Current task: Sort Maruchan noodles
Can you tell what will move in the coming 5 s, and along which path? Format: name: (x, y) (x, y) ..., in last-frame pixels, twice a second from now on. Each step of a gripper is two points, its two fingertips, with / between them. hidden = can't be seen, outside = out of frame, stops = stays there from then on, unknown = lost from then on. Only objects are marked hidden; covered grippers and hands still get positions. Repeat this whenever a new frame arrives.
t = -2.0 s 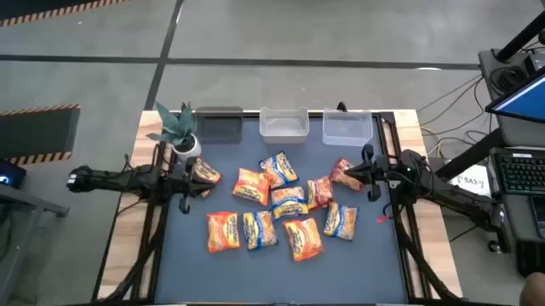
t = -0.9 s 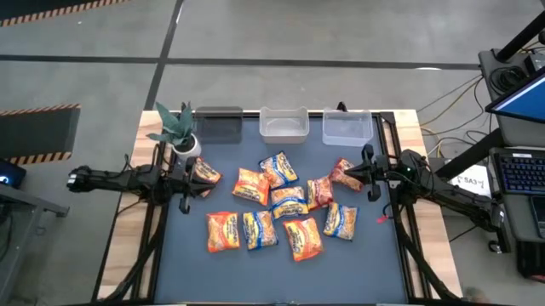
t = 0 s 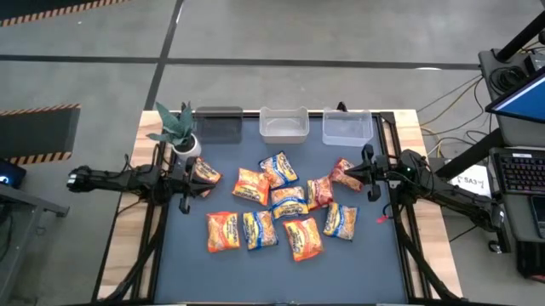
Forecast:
robot's right gripper: (341, 175)/(341, 175) (341, 175)/(341, 175) (341, 175)/(341, 175) (341, 175)/(341, 175) (341, 173)/(341, 173) (342, 161)/(342, 161) (343, 157)/(343, 157) (343, 156)/(343, 156) (340, 152)/(340, 151) (332, 144)/(332, 144) (329, 141)/(329, 141)

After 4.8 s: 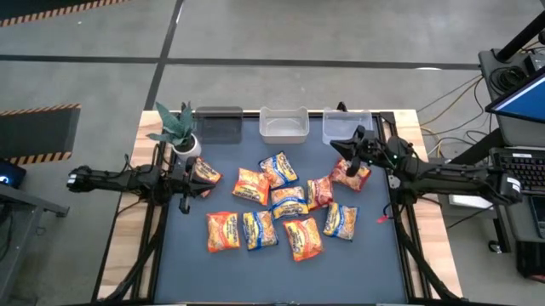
robot's left gripper: (215, 186)/(215, 186) (215, 186)/(215, 186) (215, 186)/(215, 186) (214, 183)/(214, 183) (199, 165)/(199, 165) (220, 168)/(220, 168) (246, 166)/(246, 166) (268, 170)/(268, 170) (270, 176)/(270, 176) stops
robot's right gripper: (329, 142)/(329, 142) (325, 143)/(325, 143) (316, 141)/(316, 141) (302, 136)/(302, 136) (288, 150)/(288, 150) (295, 162)/(295, 162) (300, 153)/(300, 153) (300, 154)/(300, 154) (294, 163)/(300, 159) (282, 168)/(292, 162) (275, 170)/(283, 163)

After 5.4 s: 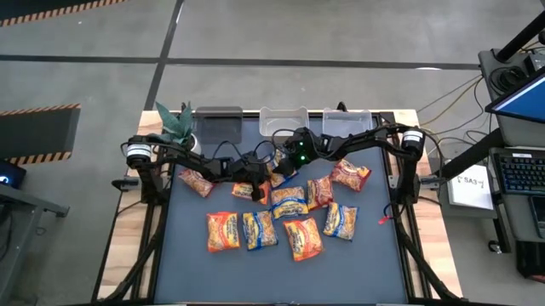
blue noodle packet: (278, 169) (277, 169) (280, 165) (295, 144) (326, 125) (343, 119) (338, 118) (335, 120) stops
robot's left gripper: (268, 179)/(268, 179) (268, 178)/(268, 178) (264, 166)/(264, 166) (254, 154)/(254, 154) stops
robot's right gripper: (272, 171)/(278, 166) (275, 169)/(276, 168) (275, 164)/(276, 163) (292, 139)/(294, 138) (328, 117)/(330, 117) (339, 114)/(341, 113) (334, 111)/(336, 111) (331, 113)/(333, 112) (329, 113)/(332, 113) (324, 119)/(330, 117) (325, 118)/(331, 116)

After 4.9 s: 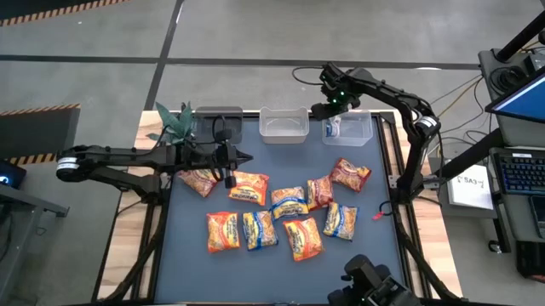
robot's left gripper: (252, 157)/(252, 157) (251, 159)/(251, 159) (251, 159)/(251, 159) (251, 159)/(251, 159) (250, 160)/(250, 160) (250, 160)/(250, 160) (250, 160)/(250, 160) (244, 182)/(244, 182) (246, 200)/(245, 204) (245, 188)/(244, 202) (243, 179)/(243, 192)
robot's right gripper: (325, 118)/(331, 116) (326, 117)/(331, 115) (331, 115)/(331, 115) (331, 114)/(331, 114) (338, 114)/(338, 113) (341, 120)/(341, 120) (338, 116)/(338, 116) (313, 128)/(313, 128) (310, 137)/(310, 137) stops

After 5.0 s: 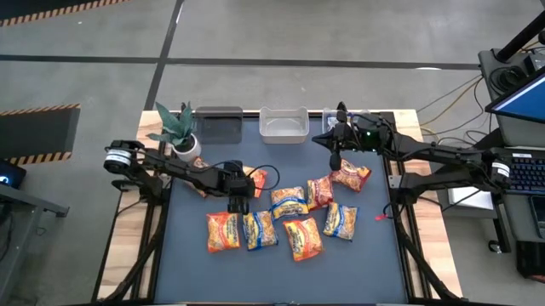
orange noodle packet: (247, 181) (246, 180) (245, 179) (247, 175) (248, 162) (250, 136) (252, 115) (253, 105) (253, 95) (260, 98) (263, 100)
robot's left gripper: (243, 179)/(243, 192) (242, 182)/(242, 189) (242, 182)/(243, 188) (243, 179)/(244, 180) (245, 169)/(245, 170) (241, 139)/(242, 140) (249, 115)/(249, 116) (252, 103)/(252, 103) (248, 99)/(249, 100) (257, 105)/(257, 105) (259, 105)/(260, 106)

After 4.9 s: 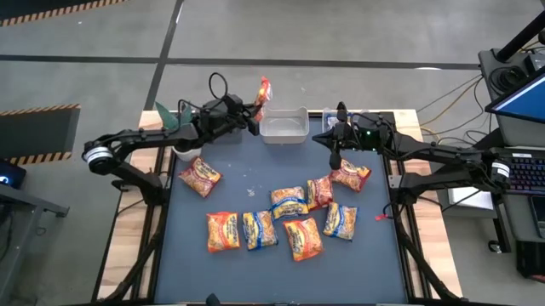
orange noodle packet: (263, 100) (264, 101) (265, 102) (264, 104) (263, 106) (260, 102) (267, 100) (272, 101) (273, 103) (273, 107) (273, 110)
robot's left gripper: (259, 105)/(260, 105) (260, 106)/(260, 107) (260, 107)/(261, 107) (260, 107)/(261, 107) (260, 109)/(260, 109) (257, 102)/(257, 101) (265, 102)/(266, 102) (270, 103)/(270, 102) (270, 104)/(271, 104) (267, 111)/(268, 111) (269, 110)/(269, 110)

